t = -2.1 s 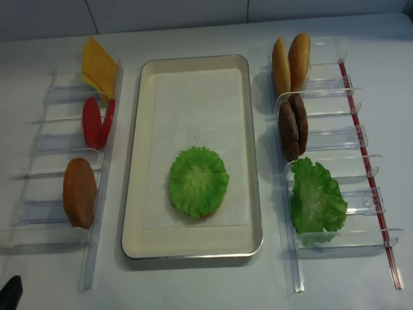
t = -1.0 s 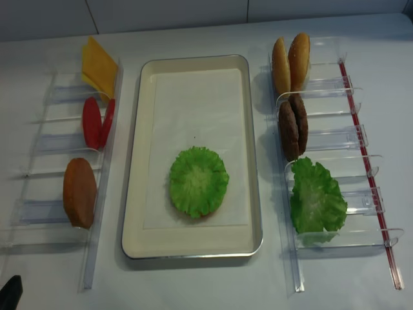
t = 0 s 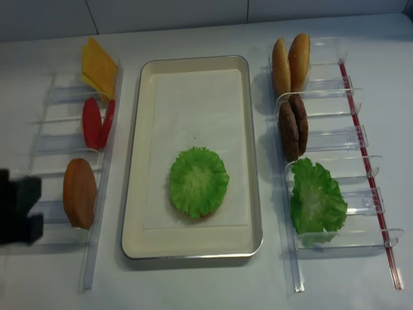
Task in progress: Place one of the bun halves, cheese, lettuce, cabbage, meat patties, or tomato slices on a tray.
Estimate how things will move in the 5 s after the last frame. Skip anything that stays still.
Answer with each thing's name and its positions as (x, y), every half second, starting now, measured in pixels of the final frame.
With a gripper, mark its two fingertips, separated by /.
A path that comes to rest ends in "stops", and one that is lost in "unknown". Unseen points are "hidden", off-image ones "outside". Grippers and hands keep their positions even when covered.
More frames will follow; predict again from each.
red tomato slice: (108, 123) (108, 123) (108, 123) (108, 123) (108, 123) (106, 123) (103, 122) (102, 117) (114, 114) (146, 112) (174, 118)
left gripper: (37, 180)/(37, 182) (68, 150)/(60, 151) (99, 120)/(83, 119) (114, 110)/(95, 108) (117, 113)/(98, 110) (113, 115)/(100, 113) (106, 113)/(102, 112) (106, 108)/(102, 107) (117, 105)/(112, 105) (145, 103)/(140, 105) (176, 105)/(172, 108)

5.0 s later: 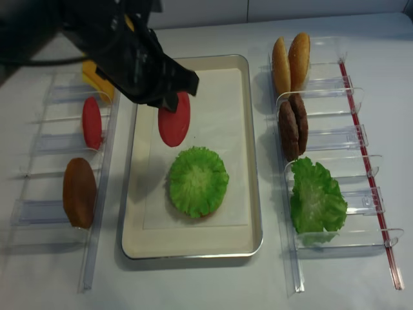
red tomato slice: (174, 118) (190, 137) (195, 164) (199, 173) (197, 175) (196, 176) (196, 173) (194, 178) (193, 182) stops
left gripper: (176, 105)/(172, 108) (187, 126)/(183, 131) (190, 154)/(187, 159) (195, 164)/(191, 169) (193, 166)/(190, 171) (192, 167)/(189, 171) (192, 164)/(189, 169) (195, 164)/(185, 175) (198, 164)/(182, 181) (200, 158)/(183, 177) (192, 160)/(176, 174)

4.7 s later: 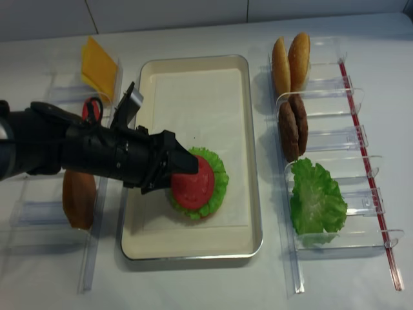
left gripper: (197, 165)/(181, 181) (187, 156)/(171, 168) (167, 150)/(151, 159) (128, 152)/(110, 160) (89, 154)/(70, 161) (59, 182)/(38, 191) (53, 242)/(15, 233) (29, 246)/(1, 247) (26, 269)/(0, 265) (26, 279)/(9, 280) (21, 277)/(16, 279)

